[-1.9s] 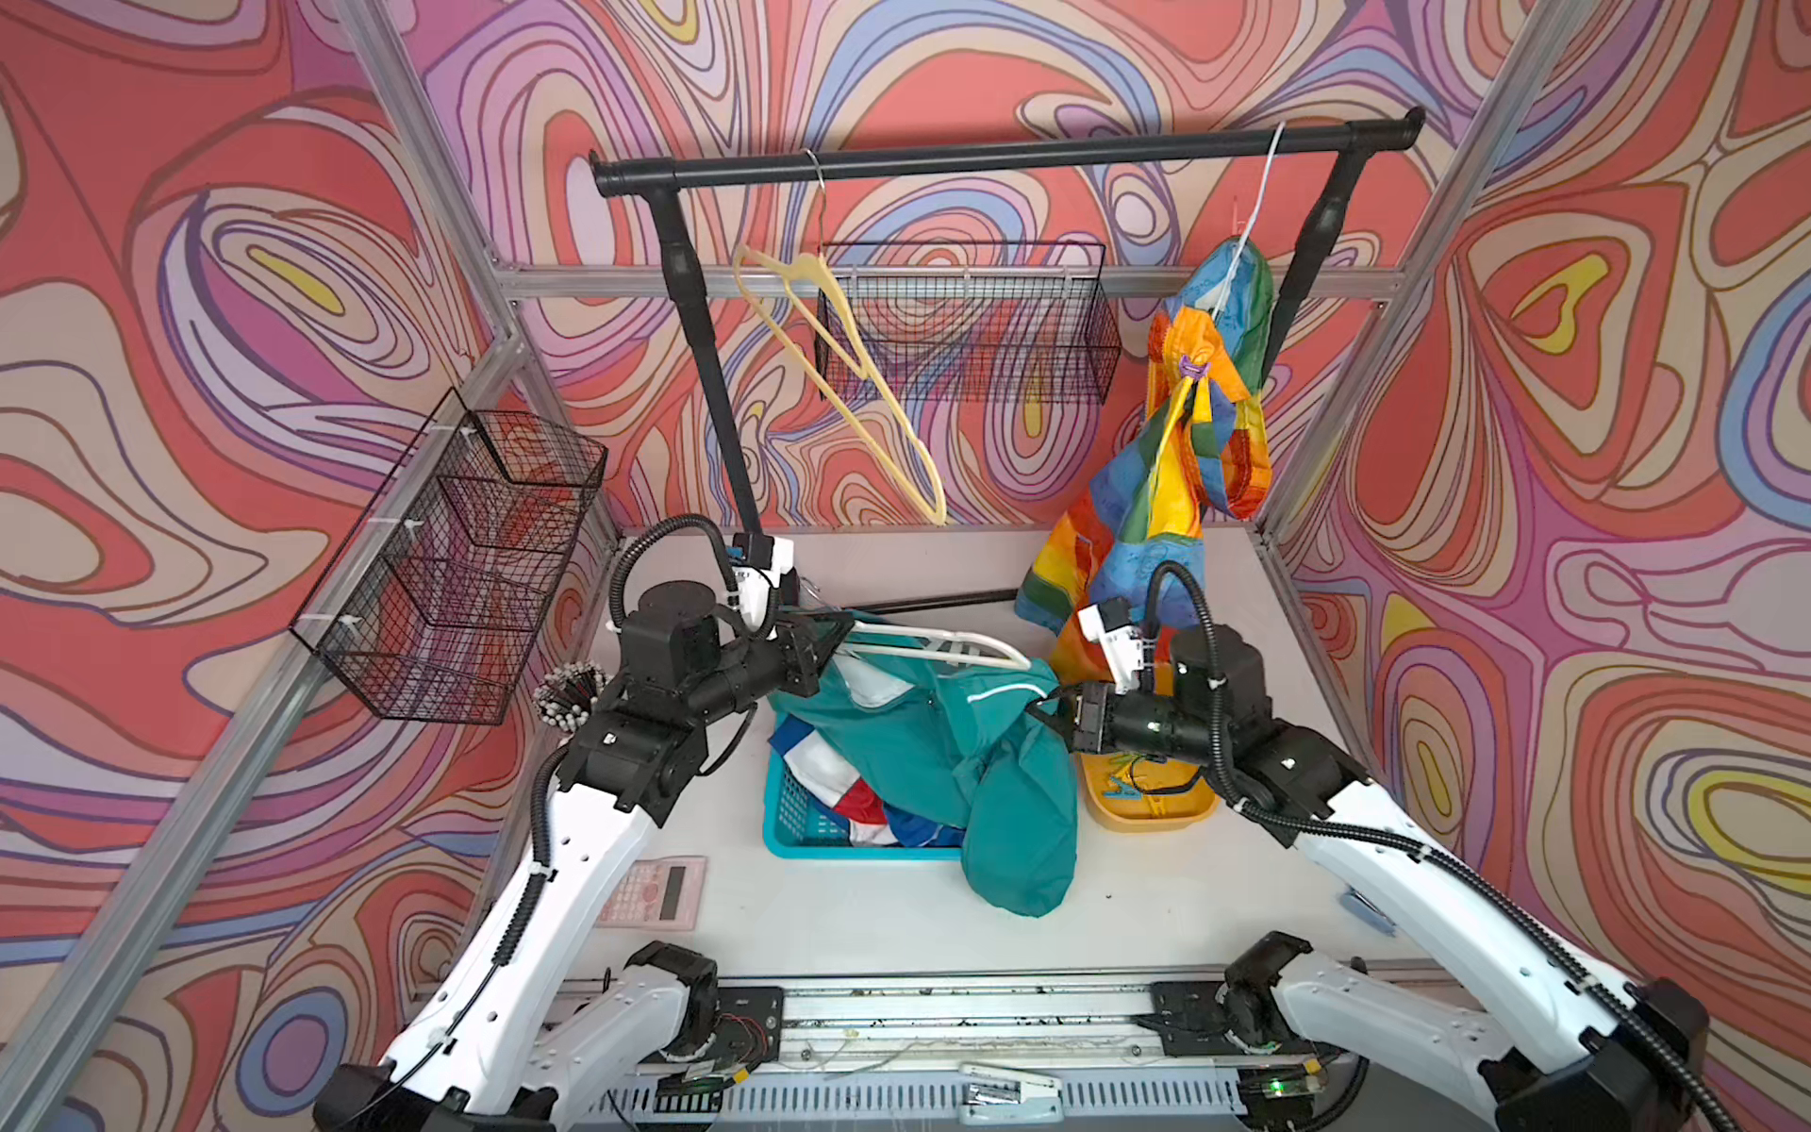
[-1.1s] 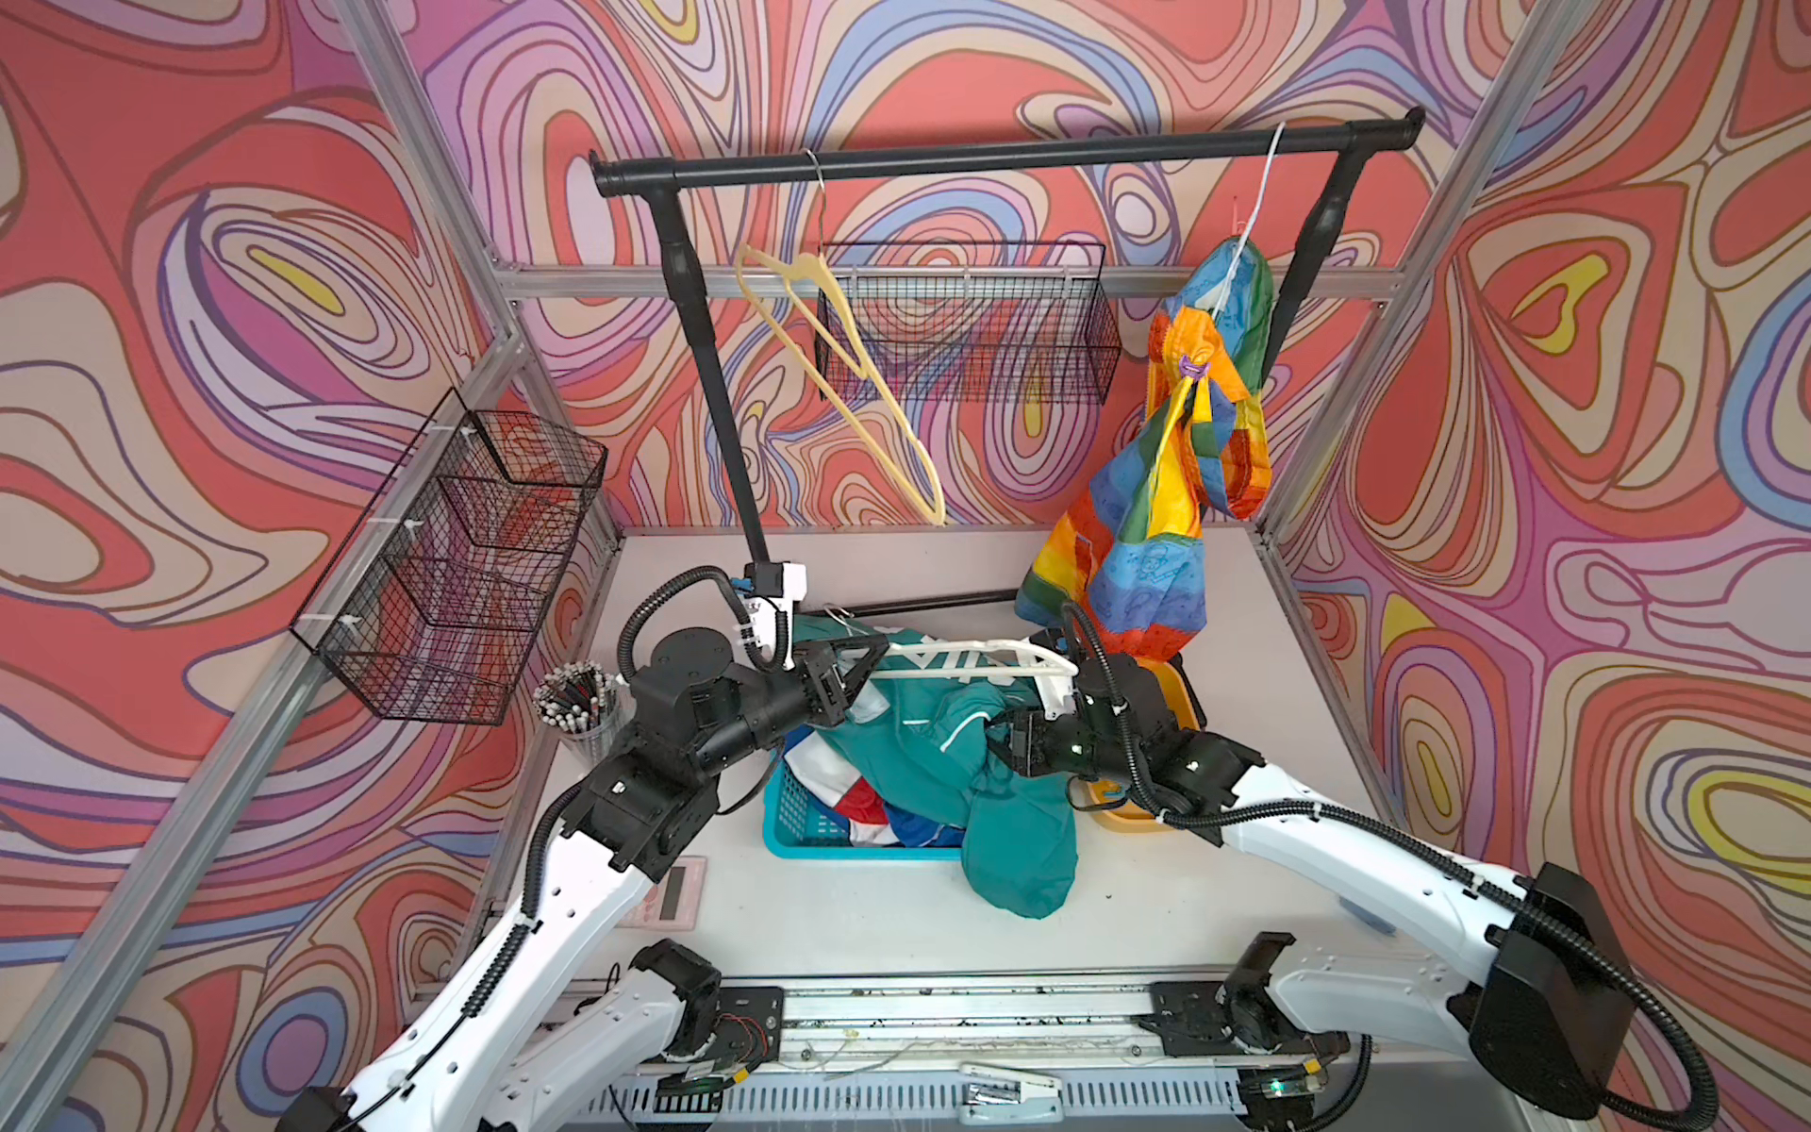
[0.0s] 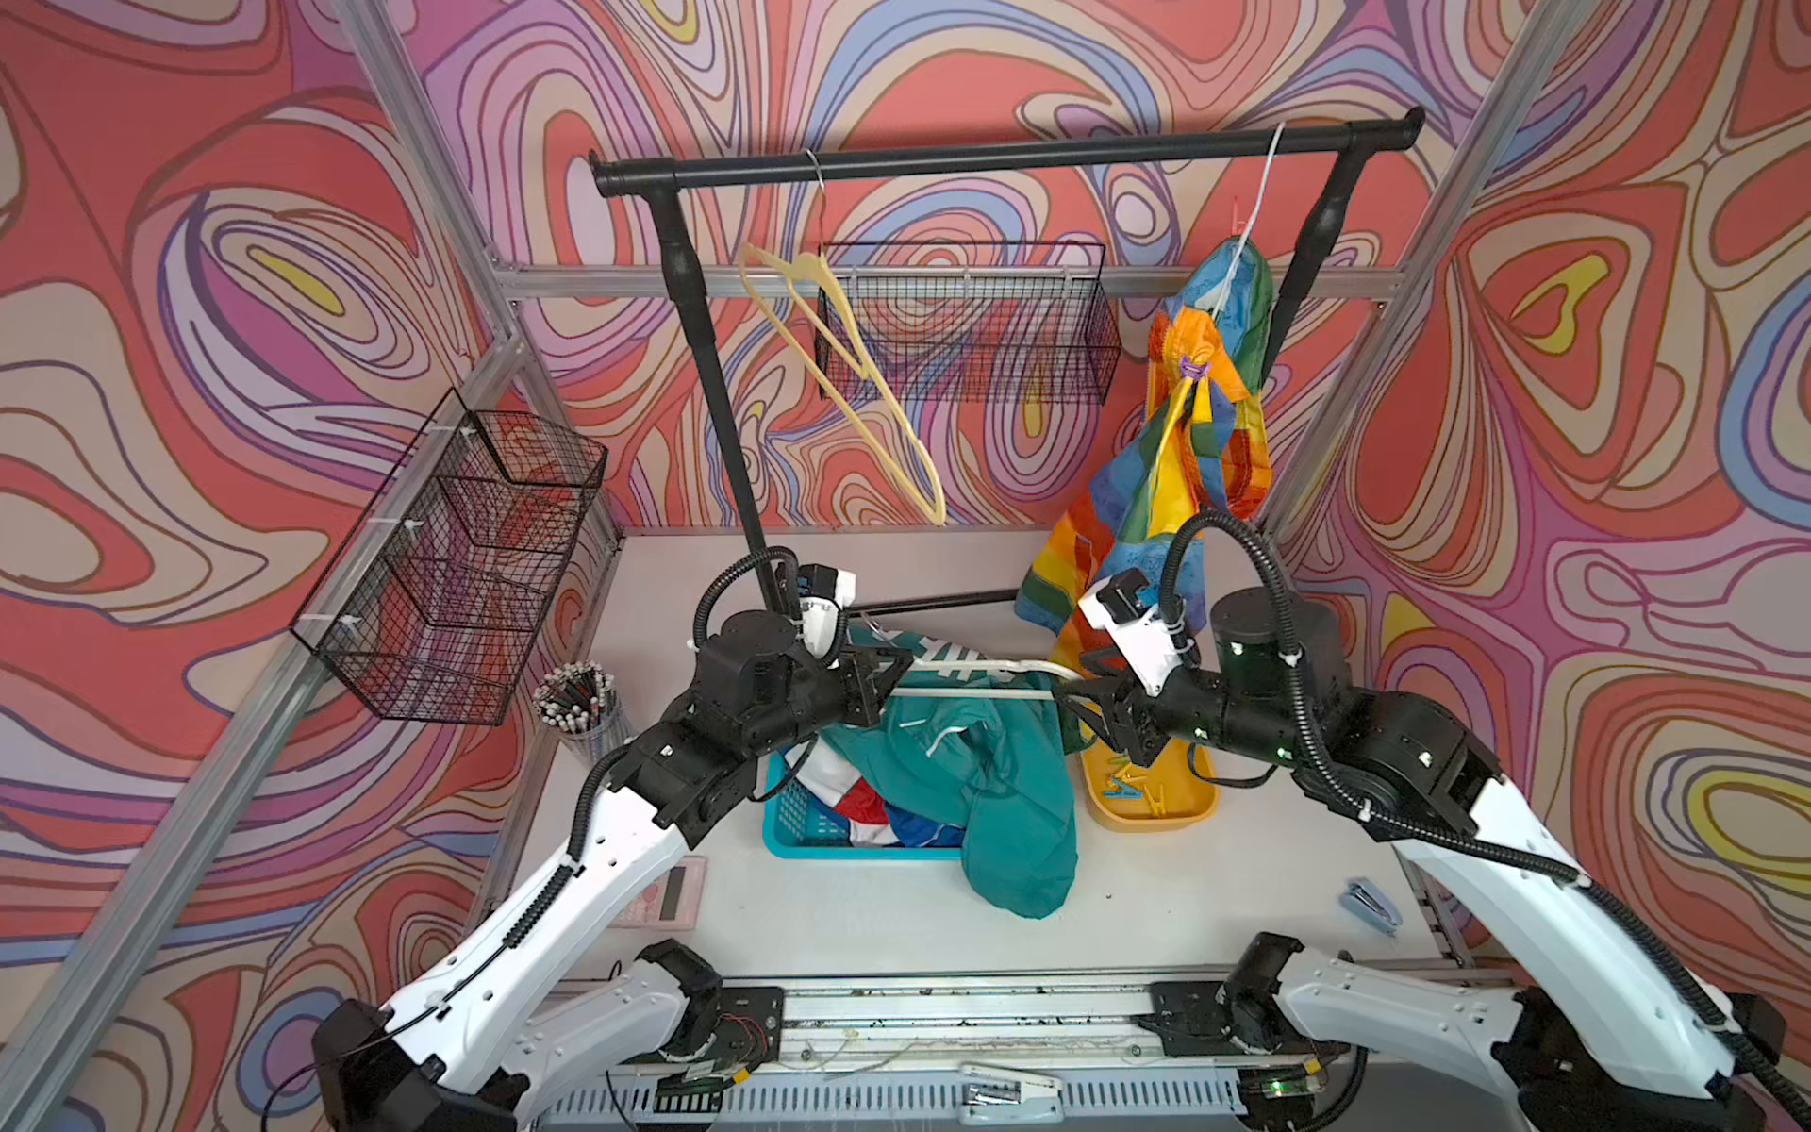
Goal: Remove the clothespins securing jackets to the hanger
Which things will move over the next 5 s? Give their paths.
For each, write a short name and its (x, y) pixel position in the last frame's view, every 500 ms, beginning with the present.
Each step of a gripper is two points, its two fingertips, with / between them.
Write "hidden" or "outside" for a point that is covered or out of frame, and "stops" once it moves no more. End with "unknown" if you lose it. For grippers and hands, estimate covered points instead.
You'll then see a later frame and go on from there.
cream plastic hanger: (962, 676) (971, 688) (1053, 676) (1112, 574) (1047, 443) (1033, 321) (1005, 270) (1022, 263) (999, 289) (1038, 291) (1038, 290)
robot's left gripper: (910, 656)/(911, 656) (911, 650)/(926, 651) (830, 625)/(888, 640) (804, 666)/(872, 674) (787, 684)/(855, 689) (789, 693)/(856, 697) (788, 701)/(854, 704) (783, 702)/(850, 704) (778, 702)/(845, 704) (766, 700)/(836, 699) (765, 670)/(840, 672)
robot's right gripper: (1054, 690)/(1078, 663) (1064, 698)/(1064, 698) (1165, 689)/(1165, 689) (1203, 594)/(1203, 594) (1141, 460)/(1141, 460) (1131, 357)/(1131, 357) (1082, 316)/(1082, 316) (1100, 299)/(1100, 299) (1086, 356)/(1086, 356) (1082, 434)/(1127, 420) (986, 711)/(1022, 684)

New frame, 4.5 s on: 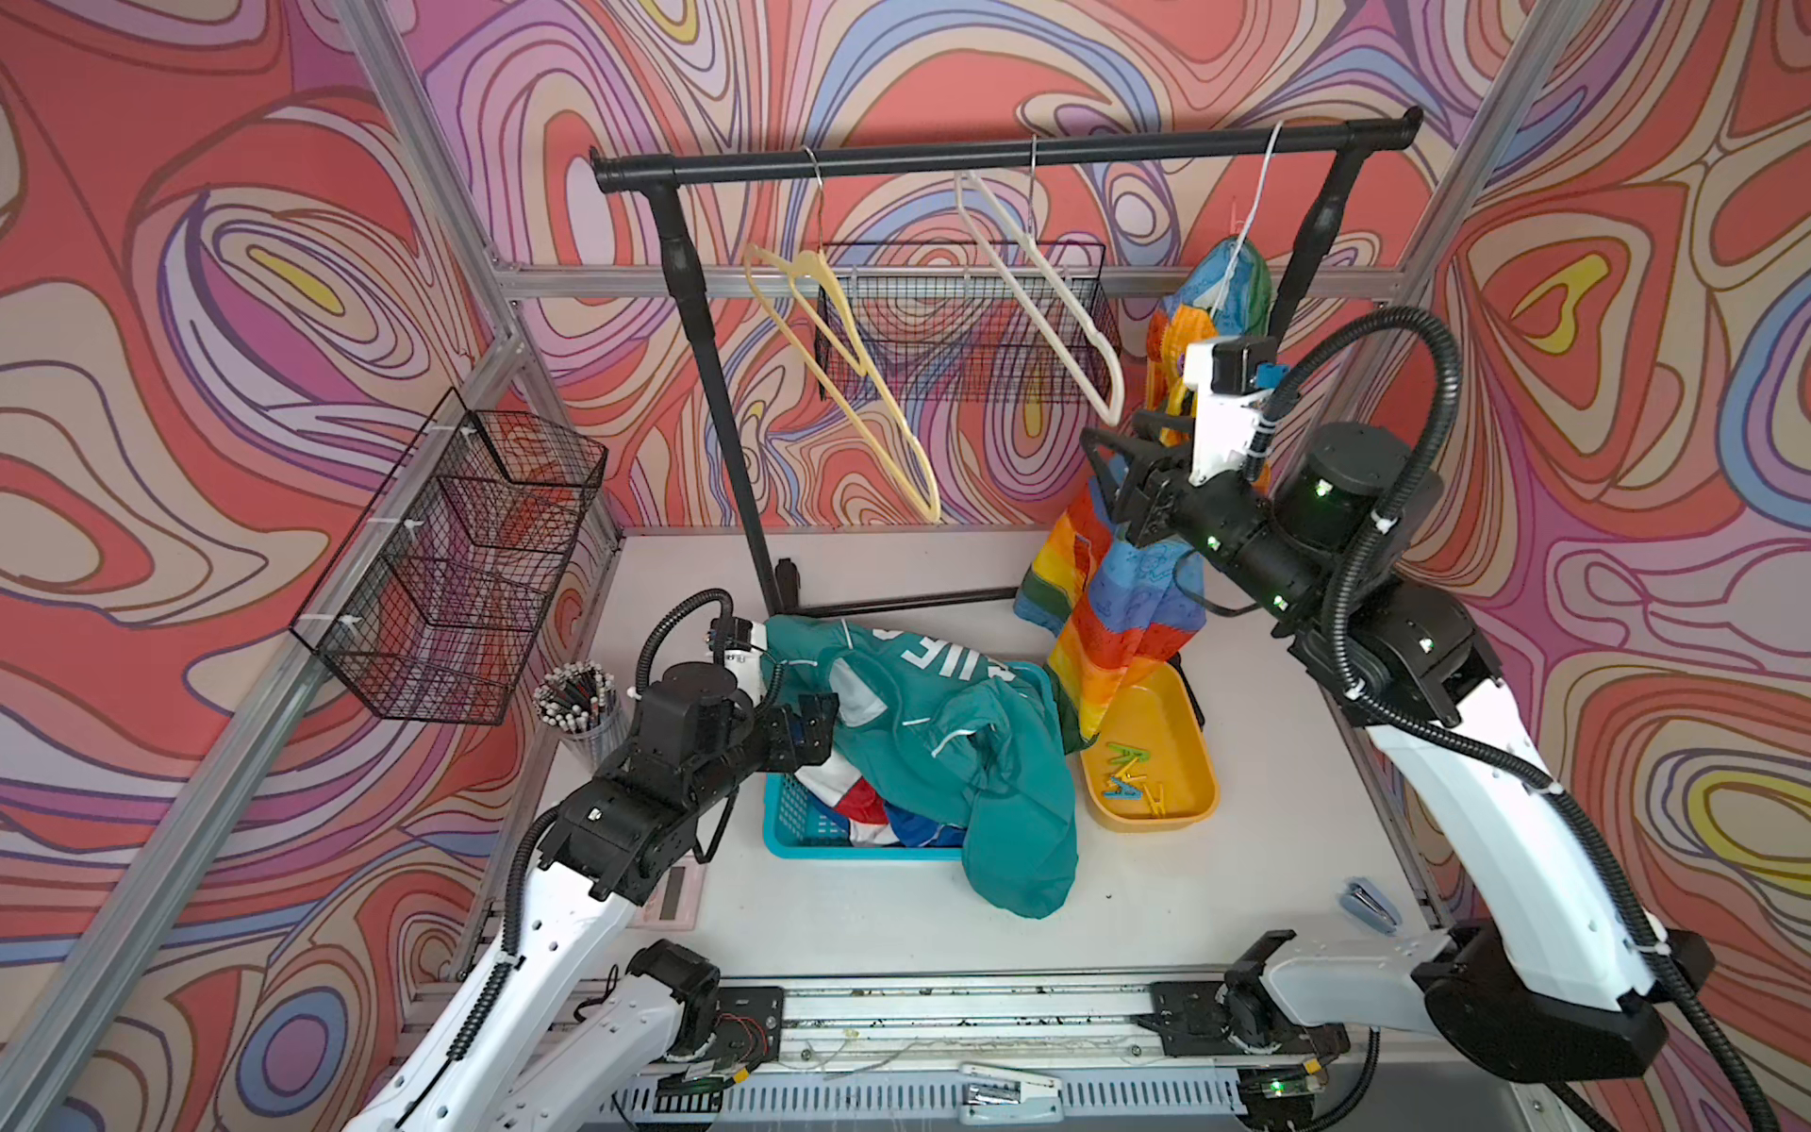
robot's left gripper: (766, 700)/(836, 699) (765, 670)/(840, 672) (817, 656)/(853, 660) (870, 691)/(873, 692) (922, 778)/(925, 779) (910, 809)/(913, 810) (891, 800)/(923, 806) (872, 736)/(932, 749) (907, 661)/(978, 693) (1054, 558)/(1134, 606) (1132, 464)/(1210, 499)
robot's right gripper: (1082, 434)/(1127, 420) (986, 711)/(1022, 684) (1022, 814)/(1062, 792) (995, 796)/(995, 796) (943, 726)/(943, 726) (947, 699)/(947, 699) (957, 719)/(967, 716) (963, 689)/(1008, 671) (1036, 677)/(1089, 660) (1194, 668)/(1270, 662) (1207, 683)/(1286, 676)

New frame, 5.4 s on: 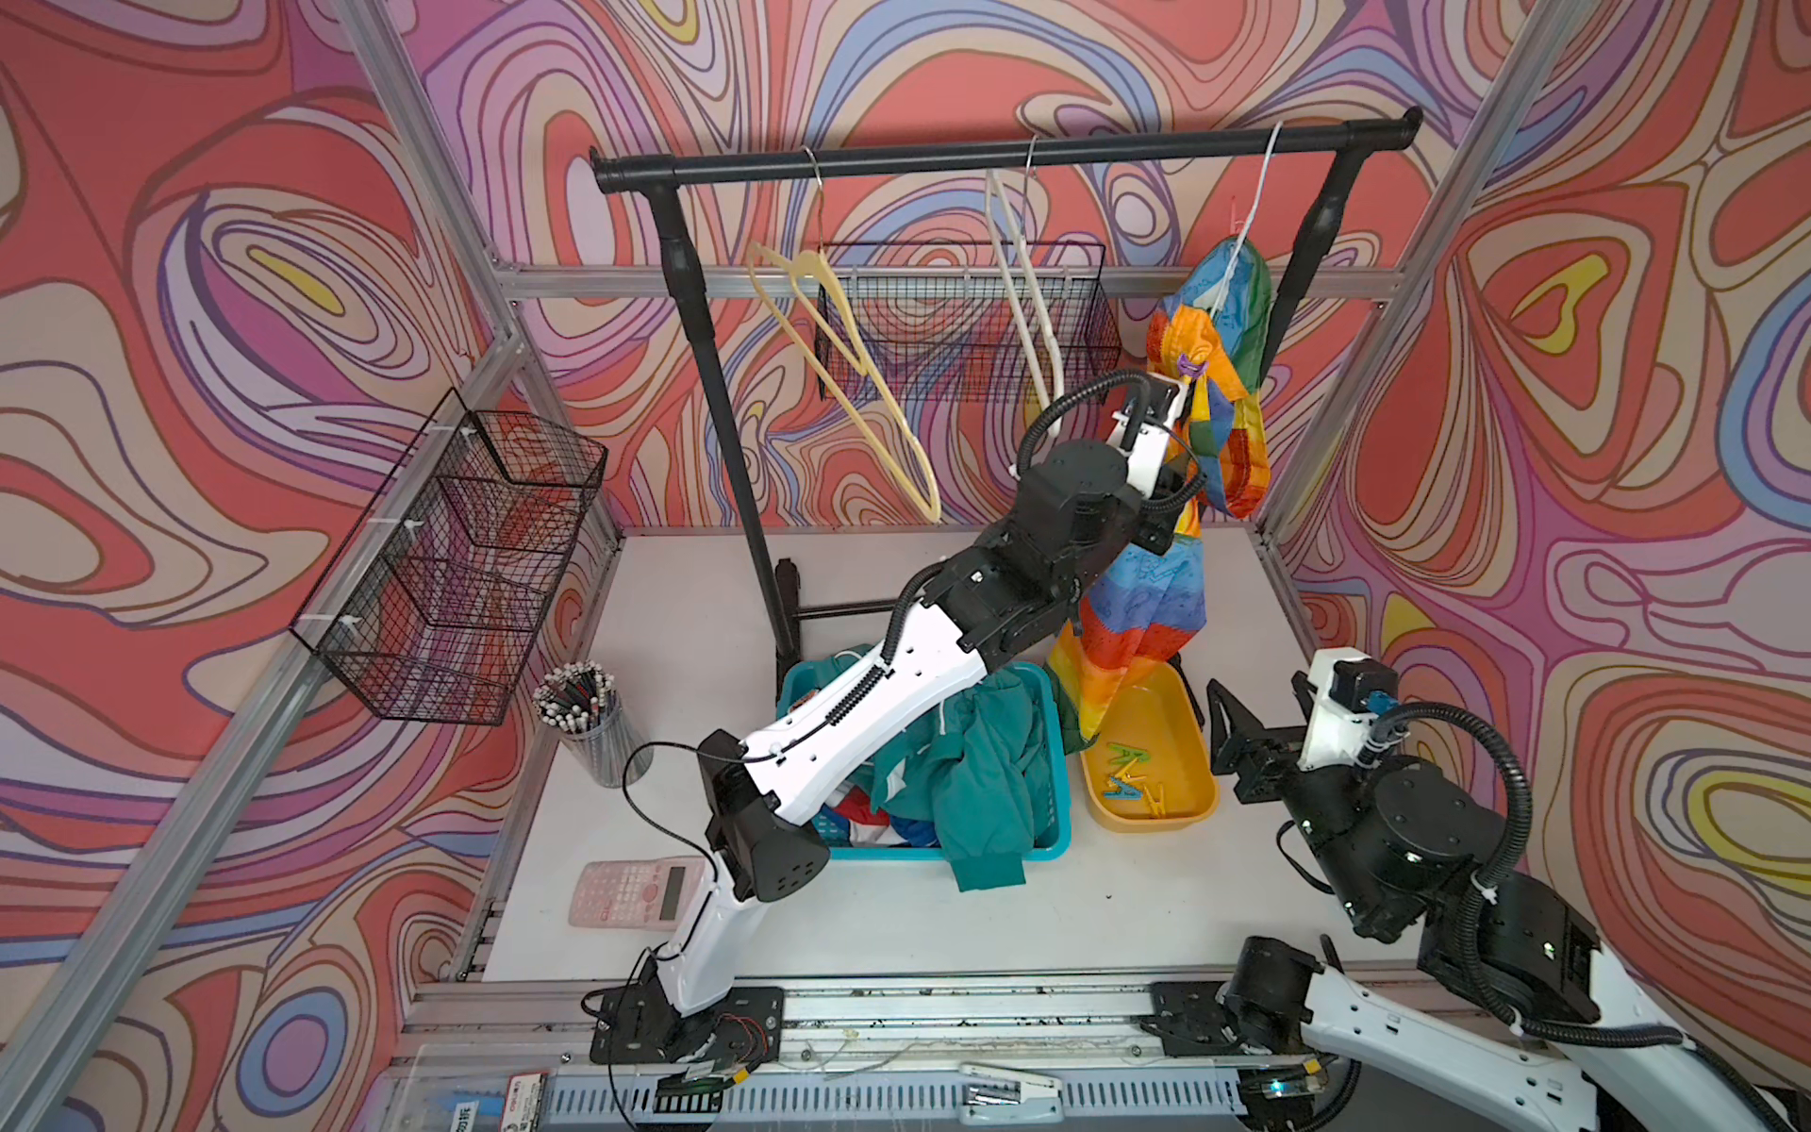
rainbow striped jacket: (1160, 492) (1168, 492) (1171, 493) (1169, 497) (1169, 515) stops
purple clothespin: (1194, 374) hidden hidden hidden hidden hidden (1273, 376) stops
robot's left gripper: (1160, 439)/(1194, 454) (1173, 436)/(1176, 437) (1163, 371)/(1168, 372) (1178, 340)/(1183, 342) (1174, 391)/(1179, 393) (1180, 415)/(1220, 440) (1183, 451)/(1231, 482) (1178, 479)/(1226, 511) (1162, 508)/(1208, 540) (1143, 522)/(1189, 556) (1146, 517)/(1193, 553)
robot's right gripper: (1209, 683)/(1289, 677) (1194, 696)/(1273, 689) (1188, 706)/(1266, 699) (1176, 704)/(1253, 696) (1188, 702)/(1266, 696) (1189, 700)/(1268, 694) (1190, 699)/(1269, 693) (1218, 580)/(1309, 580) (1241, 474)/(1347, 473) (1225, 472)/(1304, 476) (1218, 472)/(1289, 477)

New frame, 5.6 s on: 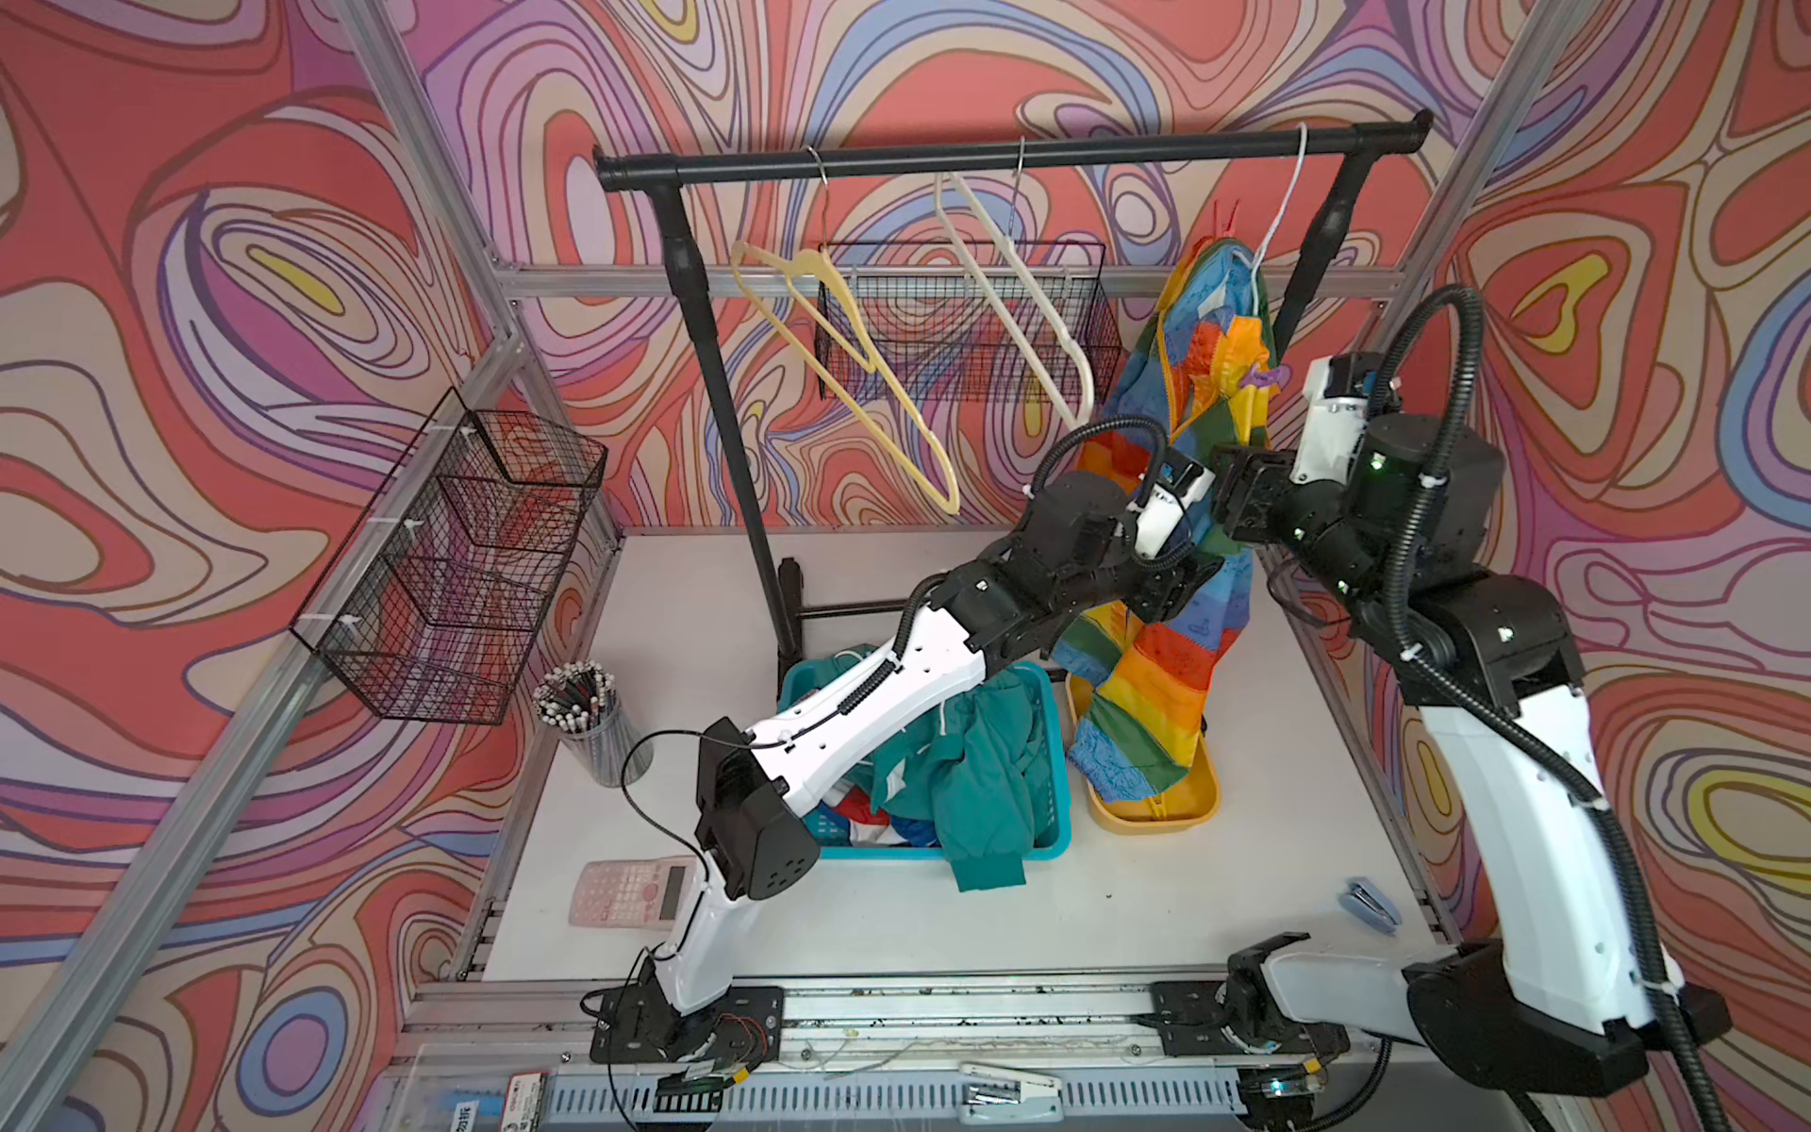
rainbow striped jacket: (1172, 526) (1173, 525) (1183, 517) (1195, 515) (1188, 529) (1171, 519) (1162, 514) (1179, 511) (1211, 527) (1236, 598) (1251, 671)
thin white hanger: (1248, 294) (1248, 291) (1249, 274) (1253, 242) (1244, 279) (1234, 291) (1229, 291) (1224, 279) (1257, 245) (1283, 346) (1296, 464)
purple clothespin: (1265, 376) (1267, 371) (1290, 336) (1318, 274) (1294, 337) (1262, 366) (1248, 368) (1280, 340) (1345, 304) (1391, 417) (1435, 541)
red clothespin: (1222, 221) (1221, 220) (1214, 218) (1199, 218) (1199, 236) (1198, 219) (1190, 216) (1169, 230) (1188, 193) (1204, 284) (1211, 399)
robot's left gripper: (1183, 530)/(1225, 565) (1170, 556)/(1212, 593) (1058, 541)/(1110, 584) (969, 585)/(1021, 619) (959, 607)/(1011, 642) (938, 616)/(991, 651) (919, 620)/(973, 653) (910, 623)/(963, 654) (892, 627)/(946, 655) (856, 629)/(912, 652) (860, 625)/(915, 649)
robot's right gripper: (1213, 452)/(1274, 457) (1228, 459)/(1228, 459) (1250, 418)/(1250, 418) (1271, 362)/(1271, 362) (1251, 445)/(1251, 445) (1236, 428)/(1262, 427) (1210, 428)/(1210, 428) (1256, 391)/(1256, 391) (1303, 349)/(1303, 349) (1346, 470)/(1346, 470) (1388, 589)/(1388, 589)

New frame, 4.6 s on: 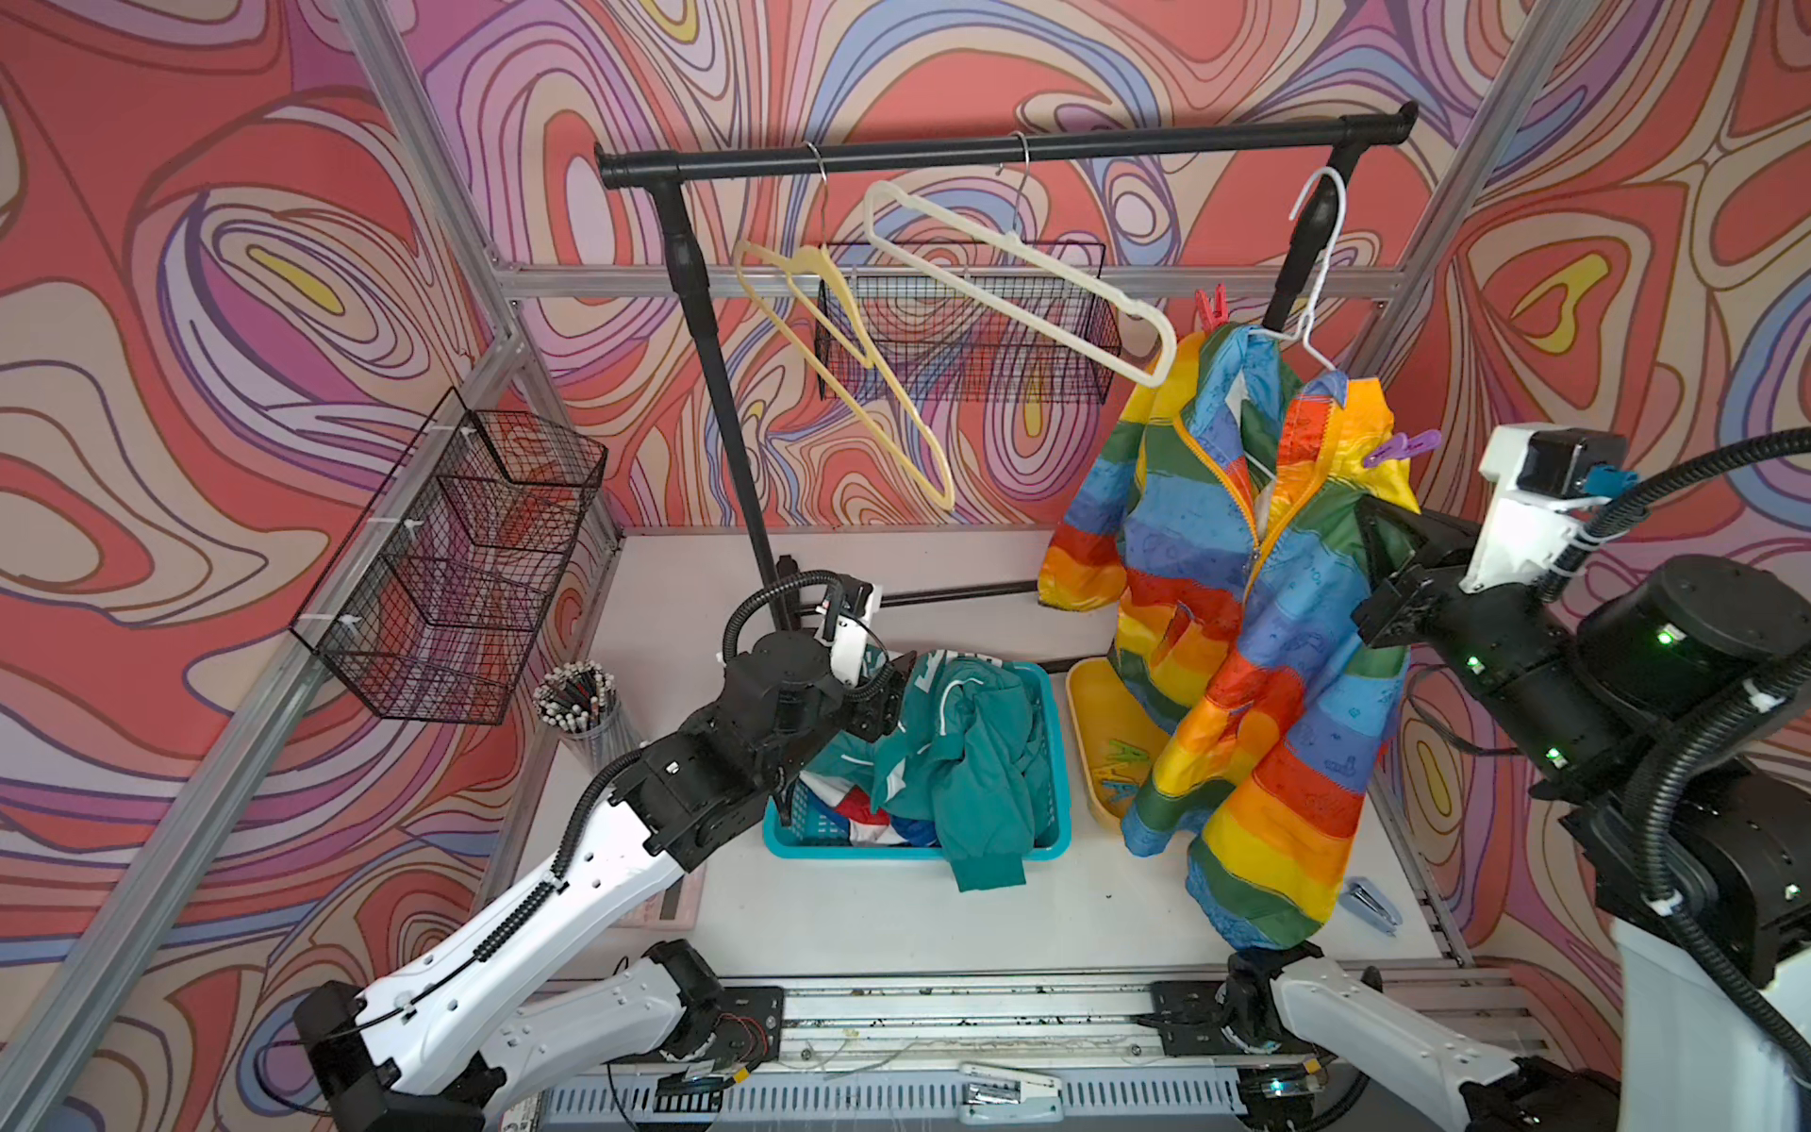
rainbow striped jacket: (1242, 617) (1252, 680) (1259, 716) (1211, 722) (1166, 711) (1140, 702) (1139, 699) (1127, 682) (1078, 644) (1006, 605) (900, 661)
thin white hanger: (1290, 374) (1289, 481) (1262, 546) (1183, 558) (1152, 528) (1137, 503) (1135, 497) (1122, 469) (1075, 418) (1003, 374) (777, 515)
purple clothespin: (1404, 447) (1434, 562) (1432, 642) (1364, 654) (1353, 628) (1353, 607) (1343, 598) (1324, 562) (1266, 498) (1185, 438) (934, 526)
red clothespin: (1208, 308) (1197, 415) (1143, 473) (1047, 492) (988, 467) (952, 440) (956, 433) (954, 413) (914, 378) (842, 352) (648, 505)
yellow hanger: (846, 362) (846, 362) (846, 362) (846, 362) (834, 368) (821, 364) (811, 343) stops
yellow tray: (1143, 744) (1144, 753) (1146, 787) (1137, 795) hidden hidden hidden hidden hidden (1137, 801) (1137, 801)
robot's left gripper: (858, 631)/(914, 655) (858, 621)/(915, 646) (865, 588)/(925, 613) (875, 553)/(939, 575) (840, 587)/(907, 612) (834, 592)/(912, 624) (824, 559)/(894, 582) (860, 548)/(909, 576) (877, 556)/(879, 558) (847, 606)/(848, 607) (815, 660)/(817, 661)
robot's right gripper: (1361, 500)/(1361, 500) (1404, 621)/(1404, 621) (1386, 684)/(1386, 684) (1323, 691)/(1323, 691) (1296, 646)/(1296, 646) (1295, 643)/(1295, 643) (1295, 640)/(1295, 640) (1272, 610)/(1272, 610) (1258, 517)/(1258, 517) (1189, 474)/(1189, 474) (909, 568)/(909, 568)

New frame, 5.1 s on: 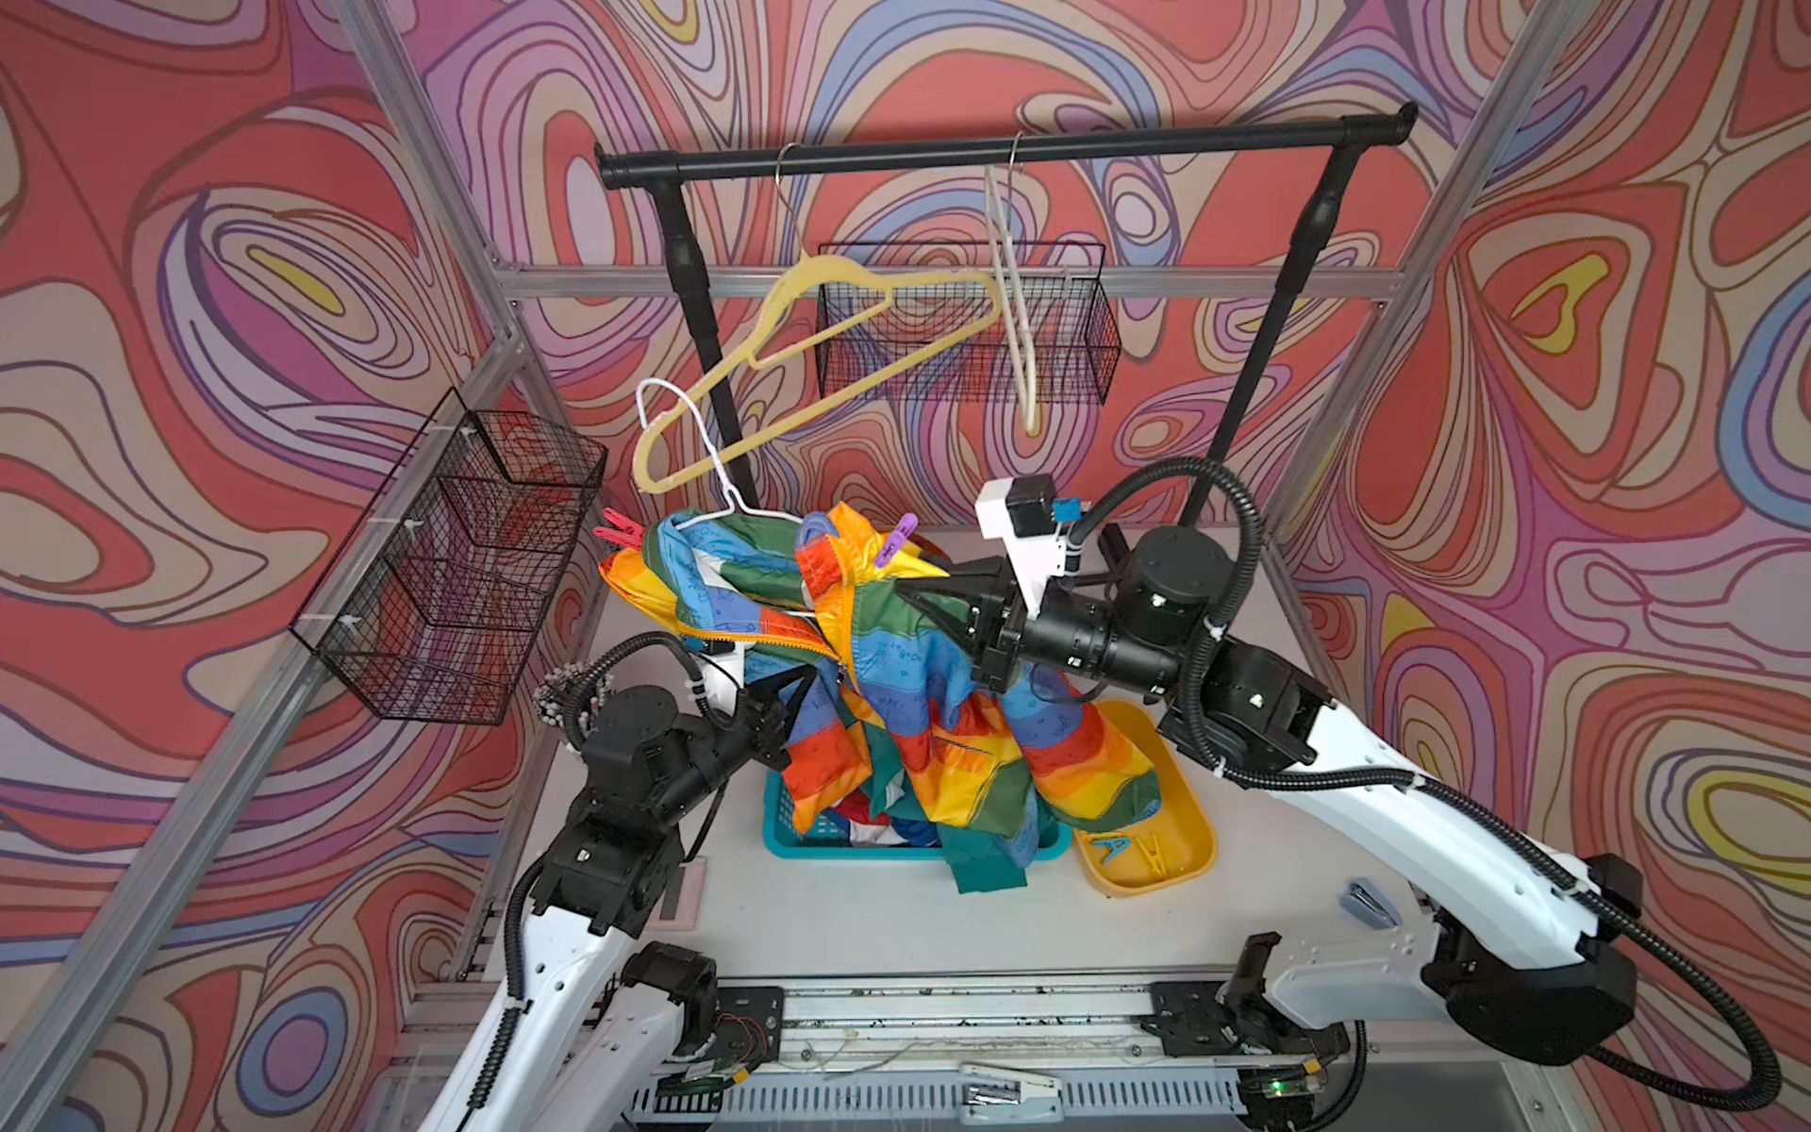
rainbow striped jacket: (886, 671) (902, 703) (925, 710) (937, 721) (937, 731) stops
thin white hanger: (744, 538) (786, 576) (856, 588) (882, 611) (876, 624) stops
purple clothespin: (897, 541) (921, 602) (989, 624) (1001, 642) (986, 653) (975, 661) stops
red clothespin: (620, 529) (686, 542) (767, 543) (804, 563) hidden hidden hidden hidden hidden hidden hidden
robot's left gripper: (814, 669)/(815, 670) (783, 702)/(829, 705) (753, 706)/(820, 701) (733, 666)/(806, 663) (795, 576)/(852, 582) (867, 567)/(887, 571) (879, 569)/(882, 569) stops
robot's right gripper: (899, 582)/(899, 582) (937, 635)/(937, 635) (991, 662)/(991, 662) (1007, 674)/(1007, 674) (997, 686)/(997, 686) (980, 694)/(980, 694) (981, 683)/(1005, 658) (954, 680)/(981, 653) (983, 672)/(1012, 640) (980, 713)/(1014, 668) (1029, 816)/(1064, 772)

